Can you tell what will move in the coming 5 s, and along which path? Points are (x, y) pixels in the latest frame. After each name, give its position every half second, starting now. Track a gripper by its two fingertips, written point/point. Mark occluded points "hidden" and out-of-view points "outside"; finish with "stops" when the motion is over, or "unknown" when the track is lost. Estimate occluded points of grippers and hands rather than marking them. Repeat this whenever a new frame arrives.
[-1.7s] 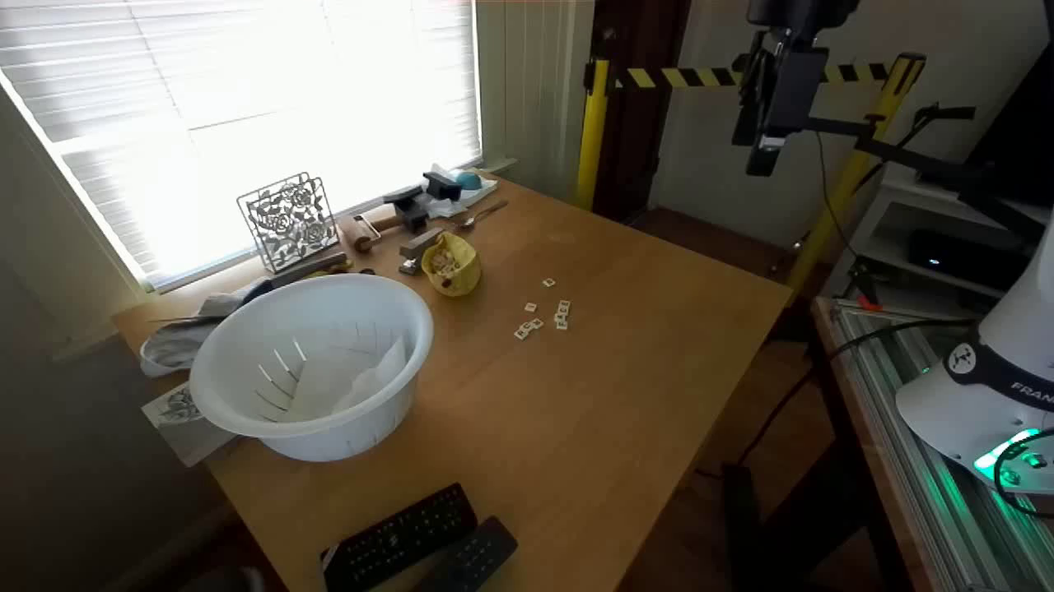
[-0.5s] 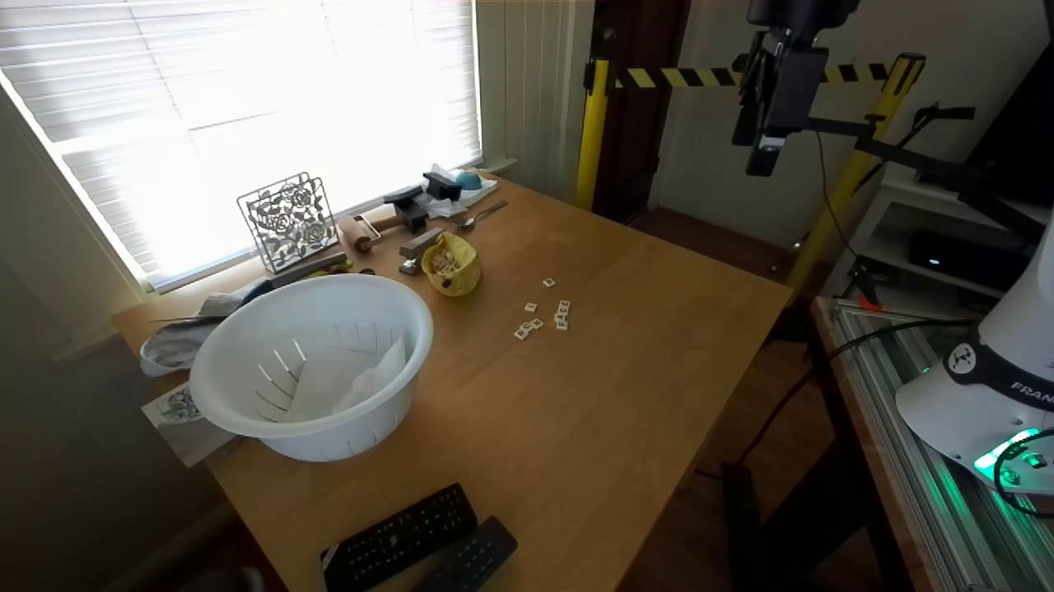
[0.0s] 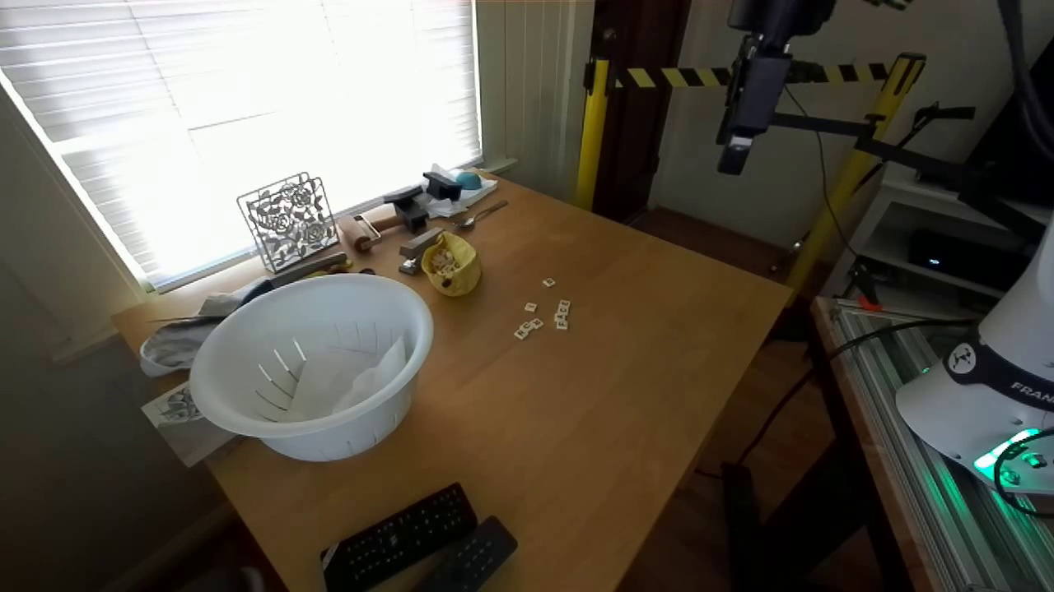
gripper: (722, 141)/(723, 166) (651, 187)/(640, 210) (619, 247)/(610, 273) (619, 245)/(609, 272) (601, 249)/(586, 276) (587, 291)/(576, 310) (569, 314)/(567, 318) (561, 325)/(561, 325) stops

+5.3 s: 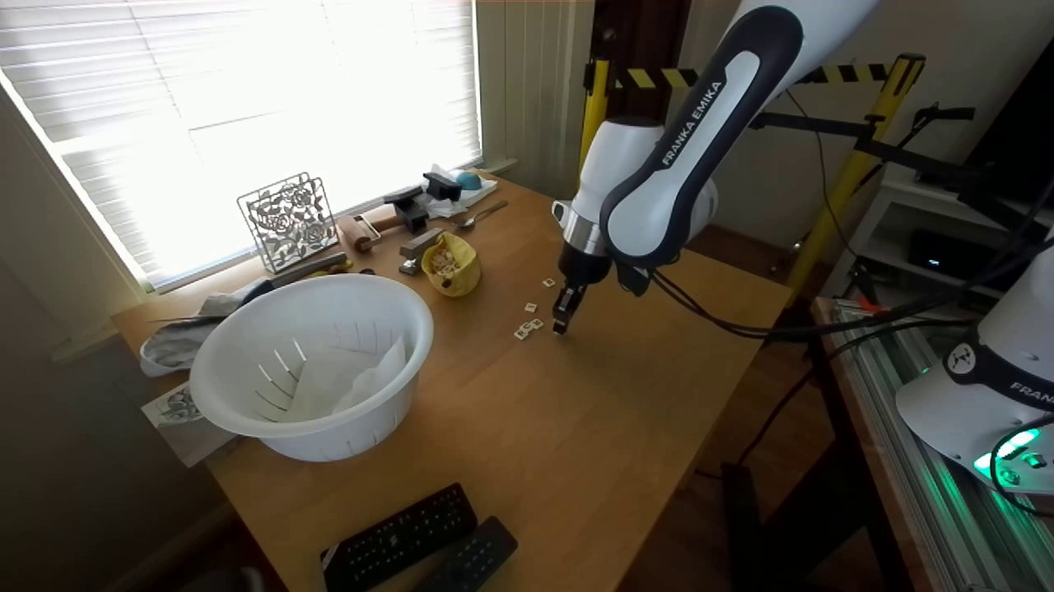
small cream letter tile: (560, 332) (554, 346) (551, 352) stops
gripper: (559, 331)/(559, 332) (554, 346)/(553, 346) (549, 358)/(549, 359) (541, 341)/(541, 341) (540, 317)/(540, 317) (535, 320)/(535, 320) (531, 325)/(530, 325) (532, 325)/(532, 325) (532, 325)/(532, 325) (534, 323)/(534, 323) (540, 320)/(540, 320)

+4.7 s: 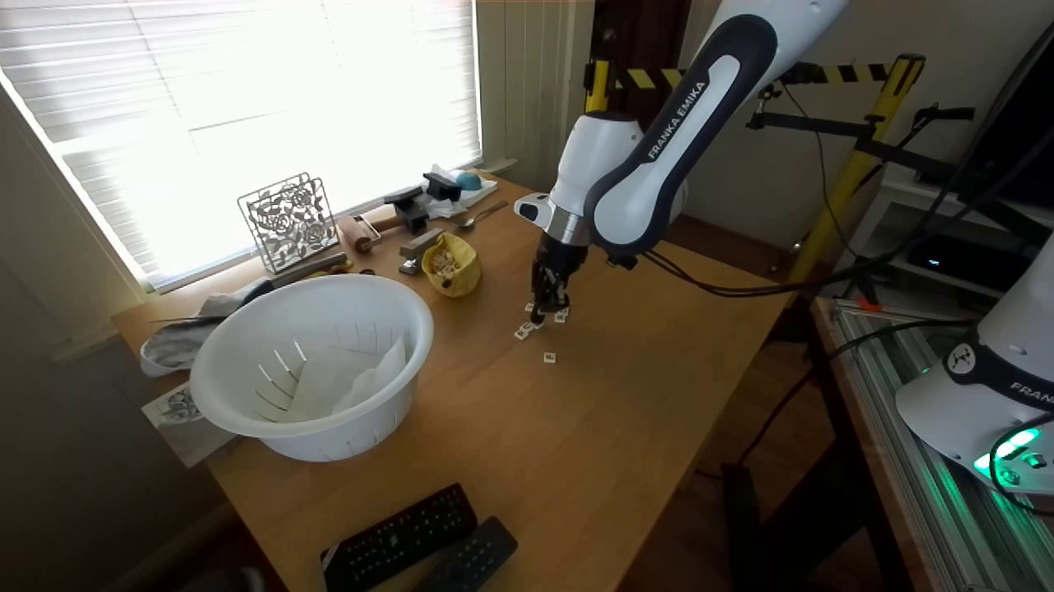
small cream letter tile: (537, 322) (542, 321) (543, 321) (543, 322) (548, 326) (553, 326) (557, 327) (562, 328) stops
gripper: (536, 321)/(536, 321) (543, 318)/(543, 318) (548, 319)/(548, 319) (546, 320)/(546, 321) (551, 324)/(551, 324) (552, 327)/(552, 327) (561, 325)/(561, 325) stops

